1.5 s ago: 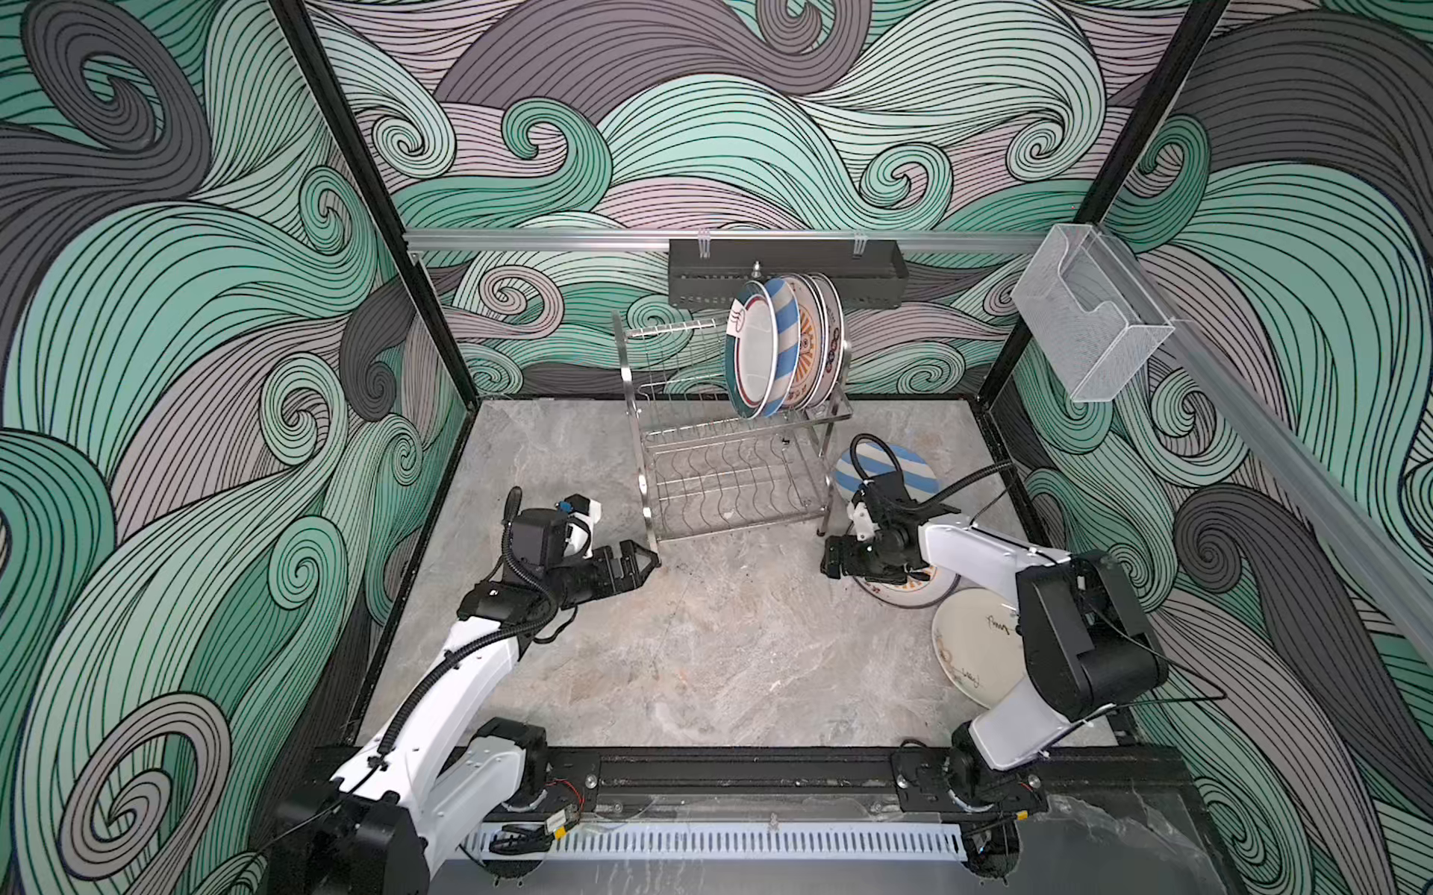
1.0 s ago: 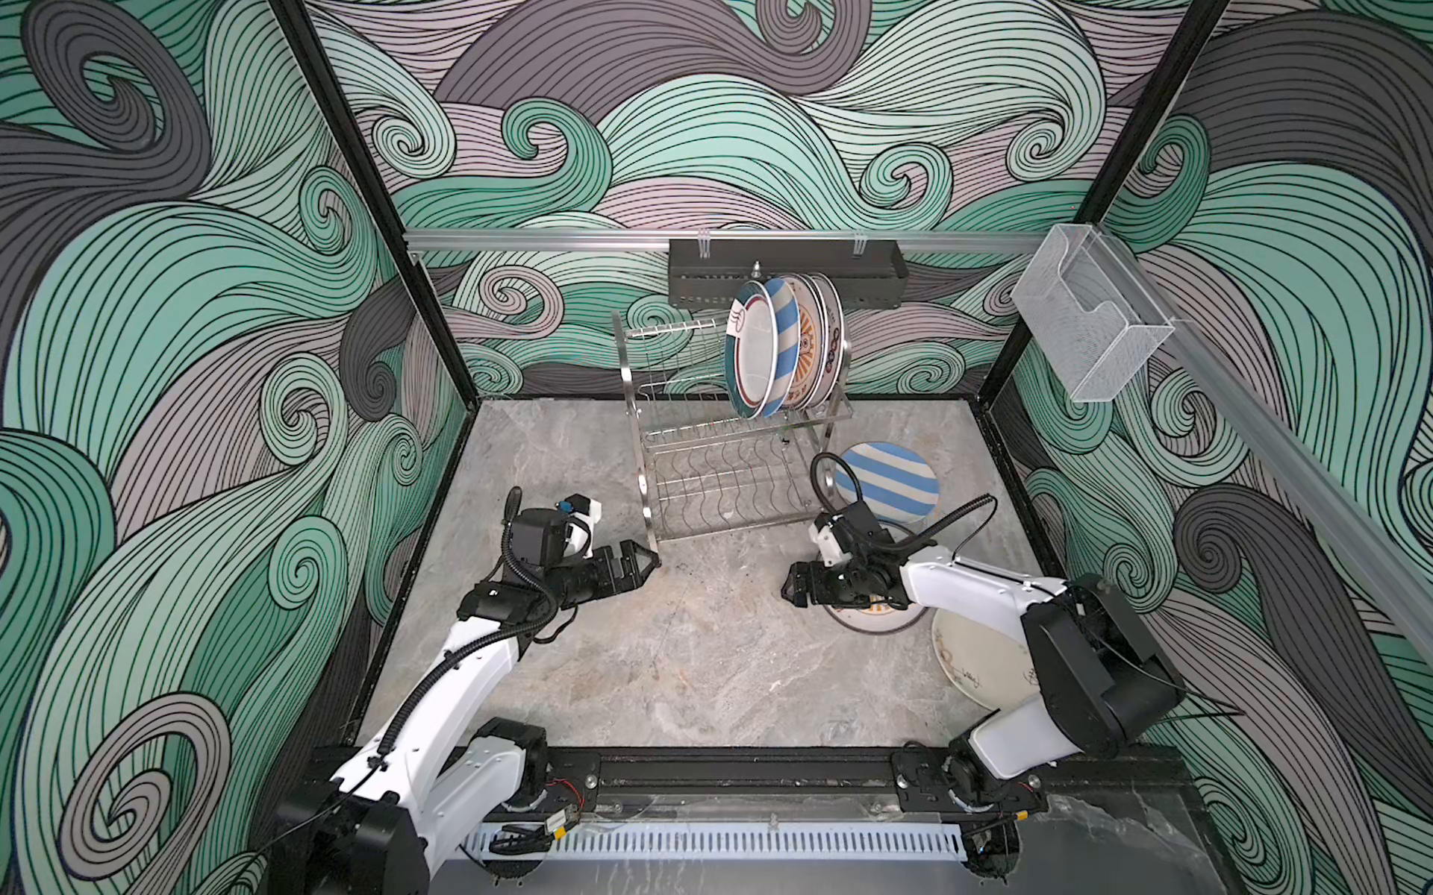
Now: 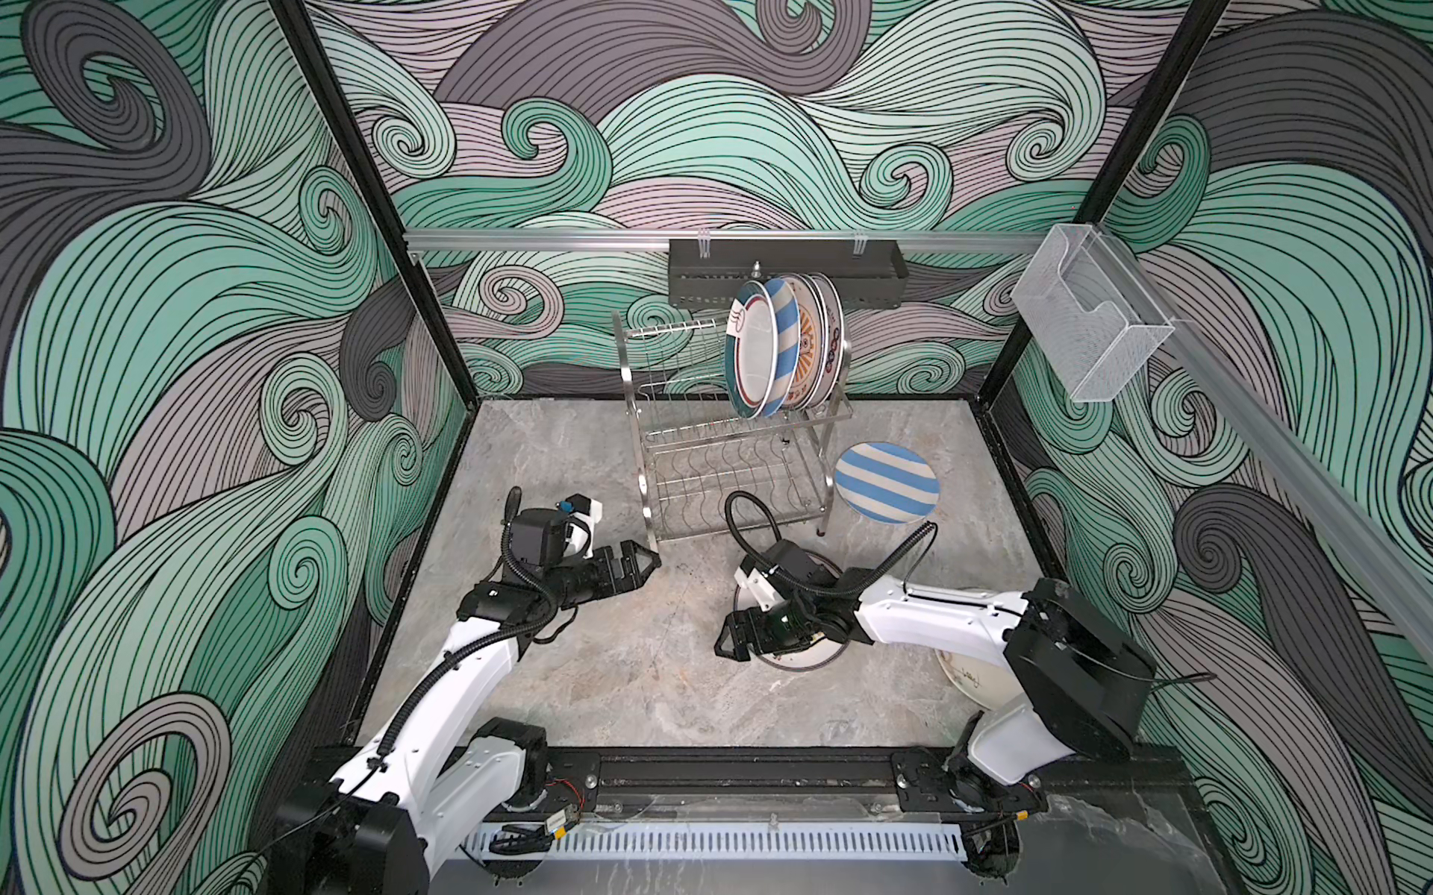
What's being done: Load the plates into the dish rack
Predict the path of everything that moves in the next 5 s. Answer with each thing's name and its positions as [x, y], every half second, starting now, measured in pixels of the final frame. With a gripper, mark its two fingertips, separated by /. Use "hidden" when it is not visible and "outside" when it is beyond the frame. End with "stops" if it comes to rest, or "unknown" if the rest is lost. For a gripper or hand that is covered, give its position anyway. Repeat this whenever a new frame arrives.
white plate with orange sunburst: [797, 613] [797, 613] [797, 613] [797, 613] [797, 613] [797, 613] [797, 615] [797, 611] [808, 613] [767, 528] [725, 443]
robot's left gripper: [617, 568]/[658, 558] [618, 570]/[660, 560] [634, 597]/[676, 592] [654, 607]/[698, 604] [687, 599]/[731, 604] [721, 605]/[764, 615] [740, 611]/[781, 625] [742, 612]/[783, 627] [730, 607]/[772, 621] [650, 553]/[693, 557] [626, 562]/[669, 558]
robot's right gripper: [717, 652]/[758, 646] [723, 648]/[766, 640] [802, 590]/[850, 595] [840, 619]/[885, 633] [830, 611]/[864, 625] [823, 606]/[849, 619] [825, 613]/[838, 620] [831, 609]/[835, 611] [846, 607]/[849, 608] [828, 534]/[831, 534] [771, 420]/[775, 419]

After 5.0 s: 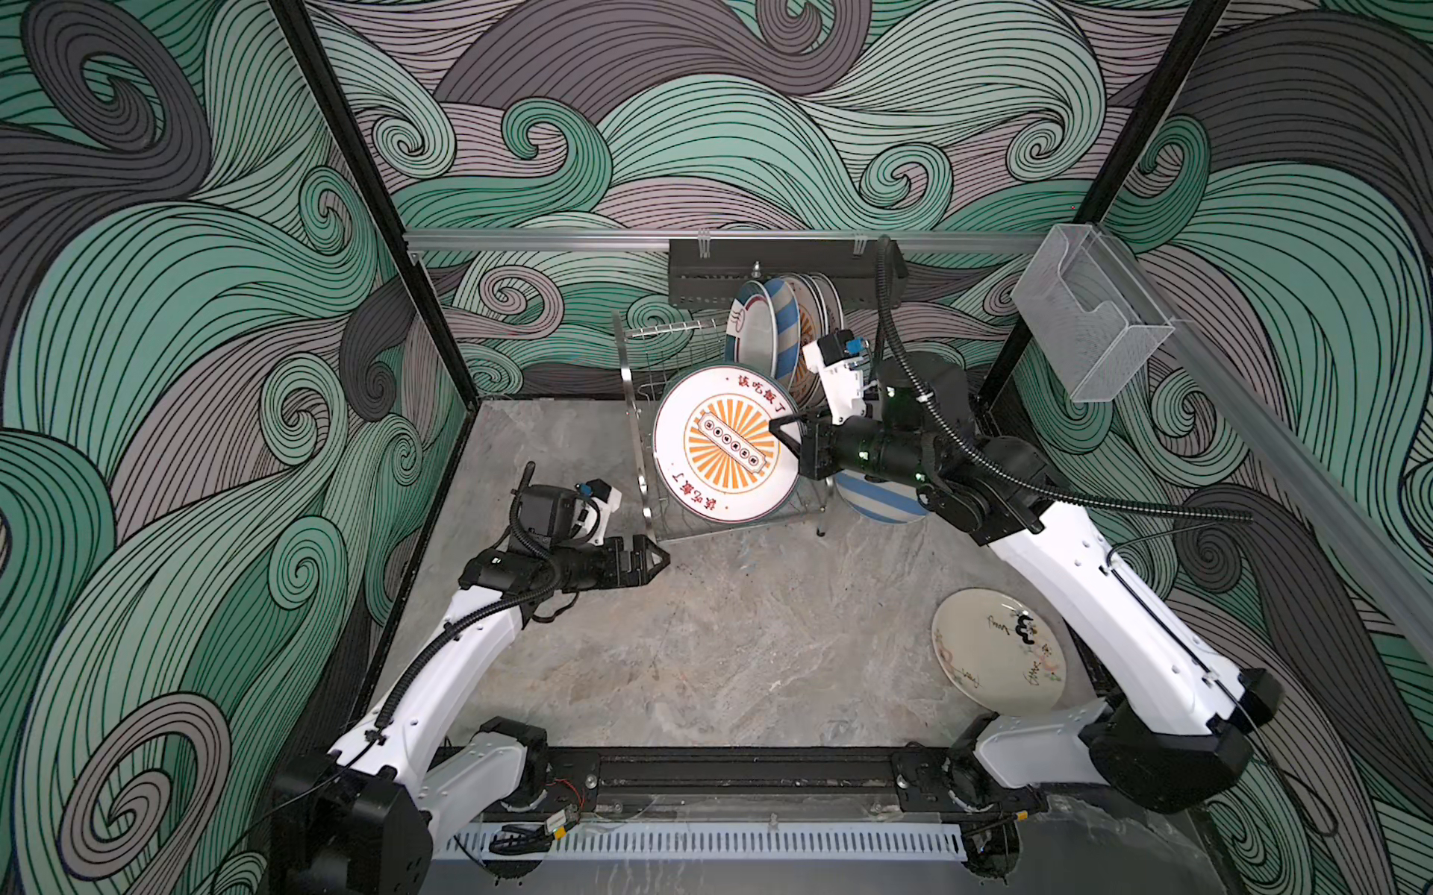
white plate with orange sunburst: [725, 443] [726, 397] [727, 350] [729, 327] [734, 338] [735, 344] stops
robot's right gripper: [771, 420]/[775, 419] [771, 339]/[777, 338] [755, 327]/[761, 326] [746, 326]/[751, 325] [755, 327]/[760, 327] [751, 339]/[756, 338] [741, 344]/[756, 342] [728, 346]/[759, 342] [740, 334]/[786, 323] [848, 394]/[899, 388] [932, 531]/[979, 542]

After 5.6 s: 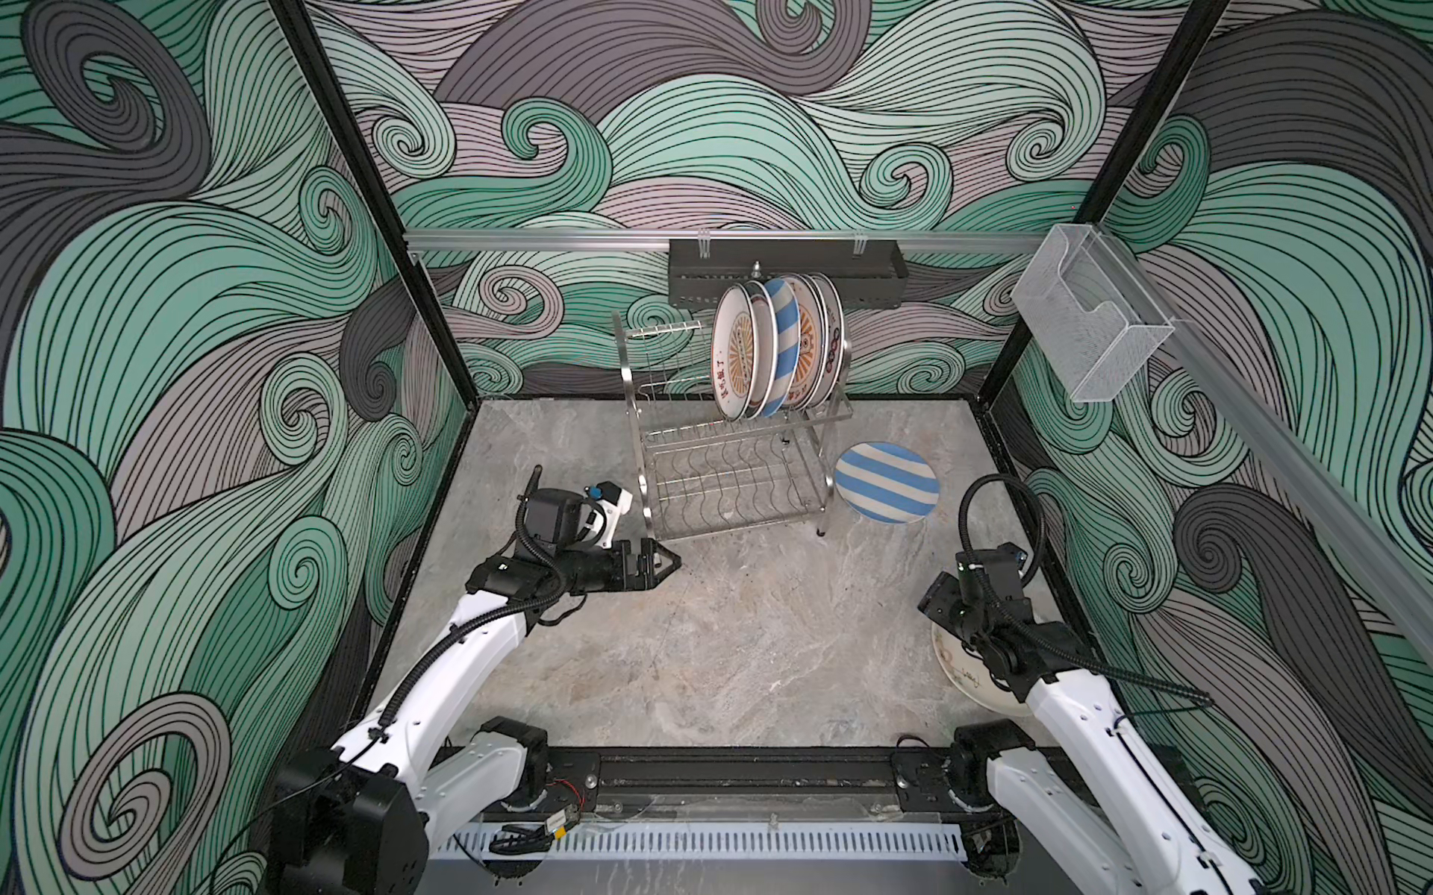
cream floral plate: [999, 651] [999, 651] [999, 651] [999, 651] [977, 642] [917, 610] [836, 591] [798, 597] stops
robot's left gripper: [640, 563]/[680, 562] [639, 565]/[680, 562] [635, 567]/[677, 564] [635, 567]/[676, 564] [634, 567]/[676, 564] [635, 567]/[676, 563] [638, 578]/[679, 573] [652, 593]/[694, 592] [682, 598]/[725, 603] [707, 596]/[749, 606] [722, 596]/[763, 610]
robot's right gripper: [931, 591]/[968, 617] [921, 602]/[962, 631] [905, 600]/[949, 626] [905, 604]/[951, 630] [886, 589]/[931, 613] [826, 582]/[869, 599] [751, 599]/[789, 605] [750, 627]/[788, 627] [833, 592]/[871, 606] [826, 598]/[859, 612] [820, 588]/[850, 603]

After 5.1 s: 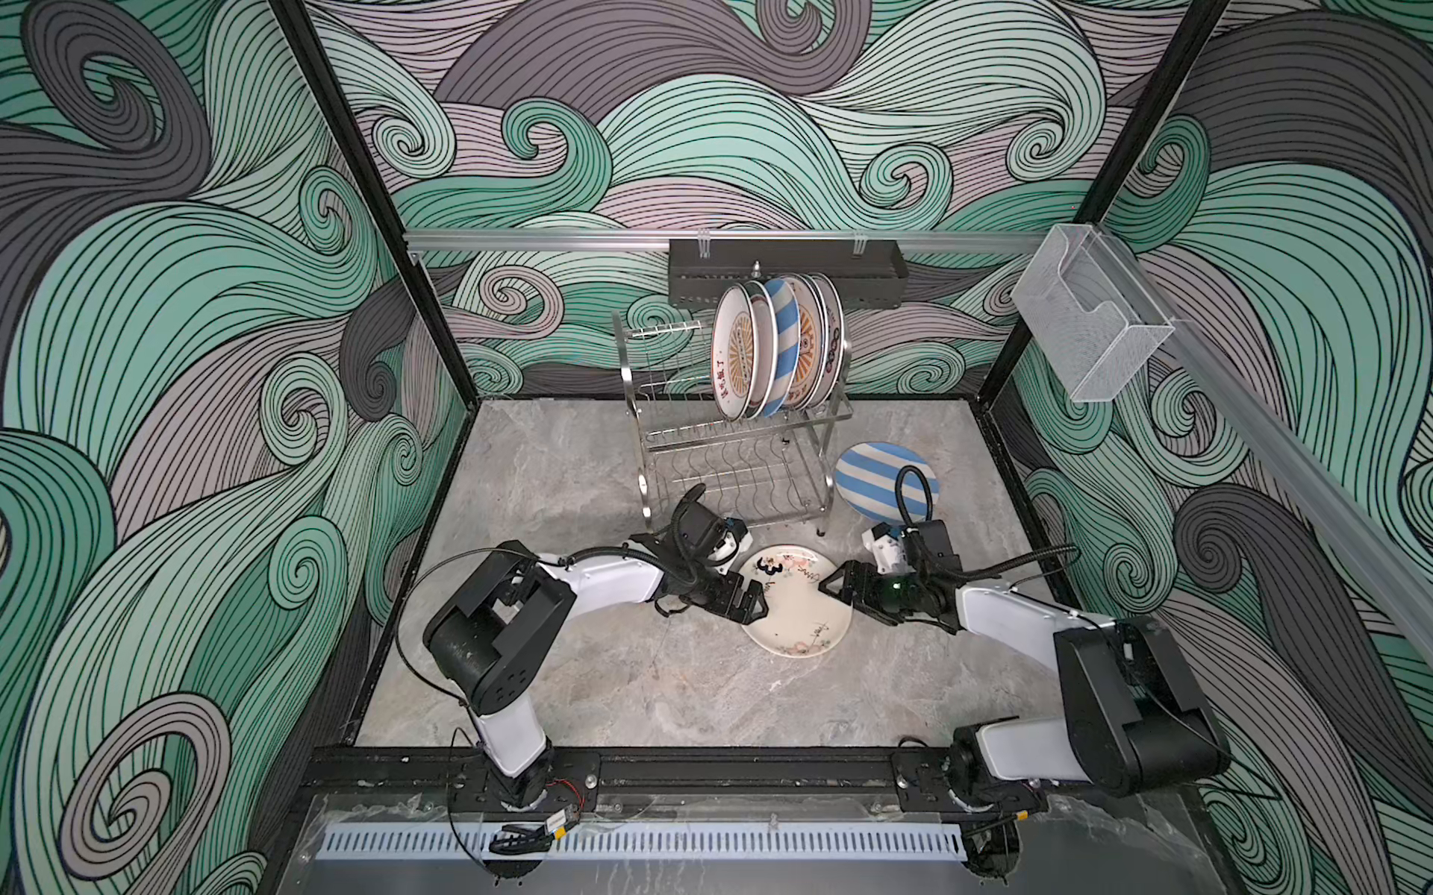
cream floral plate: [795, 600] [793, 600] [793, 600] [795, 595] [808, 602] [764, 506] [720, 409] [697, 345] [704, 334] [711, 340] [715, 347]
robot's left gripper: [725, 595]/[766, 610] [733, 601]/[774, 620] [732, 601]/[773, 619] [734, 605]/[774, 625] [698, 578]/[743, 597] [606, 549]/[653, 548] [612, 562]/[656, 559] [622, 566]/[663, 562] stops
robot's right gripper: [820, 588]/[848, 603] [816, 589]/[834, 602] [824, 606]/[830, 611] [832, 600]/[834, 602] [854, 597]/[856, 598] [819, 515]/[822, 514] [763, 396]/[766, 395] [729, 329]/[734, 328] [738, 317]/[743, 316] [730, 330]/[734, 329] [738, 318]/[742, 318]

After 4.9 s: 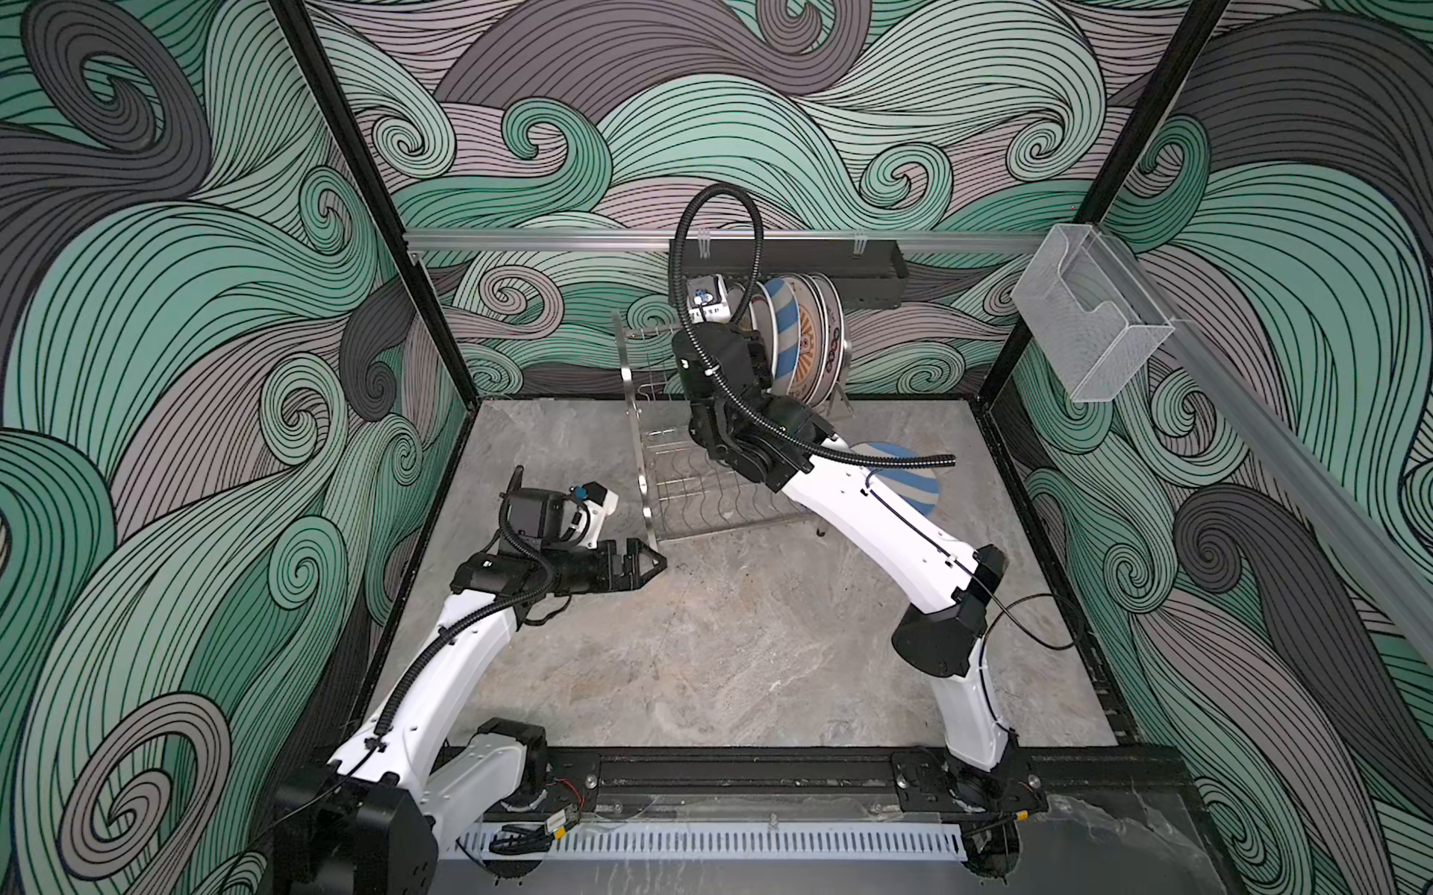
robot's right gripper: [735, 324]/[739, 323] [743, 307]/[747, 306] [736, 313]/[740, 312] [734, 314]/[738, 314] [734, 294]/[738, 293] [738, 295]/[742, 294] [735, 317]/[738, 316] [733, 320]/[745, 318] [731, 306]/[767, 299] [860, 371]/[904, 365] [891, 479]/[935, 480]

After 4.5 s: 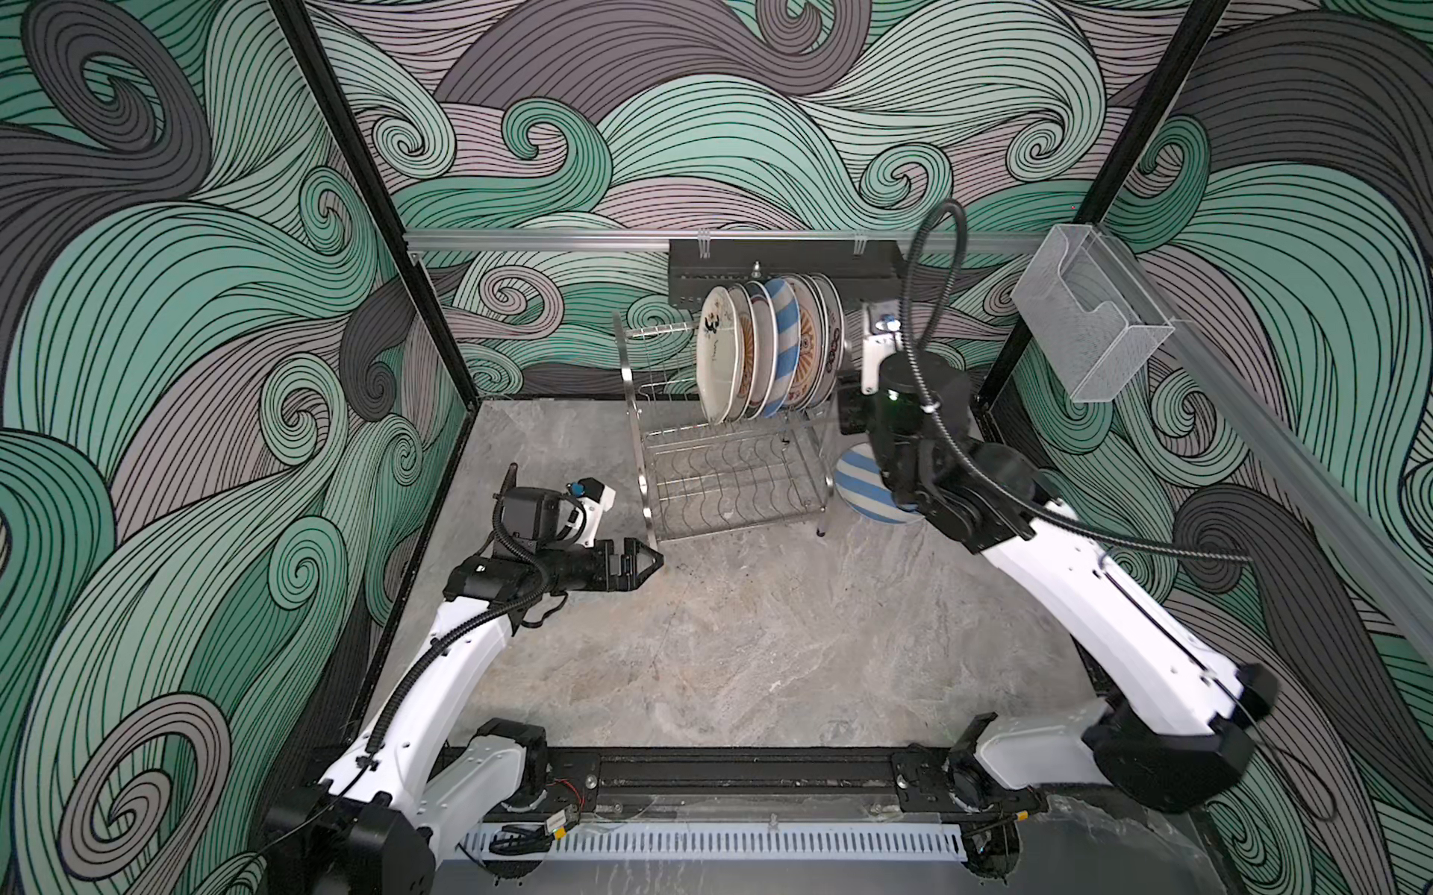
blue and white striped plate: [887, 481] [887, 481] [887, 481] [887, 481] [884, 481] [888, 489] [891, 517] [896, 558] [900, 600] [874, 628] [863, 637]
robot's right gripper: [860, 371]/[904, 365] [891, 479]/[935, 480] [860, 494]/[910, 497] [856, 486]/[900, 496] [861, 494]/[906, 507] [861, 505]/[906, 517] [863, 537]/[909, 552] [844, 585]/[892, 596] [818, 623]/[866, 631] [778, 640]/[822, 644] [827, 590]/[878, 600]

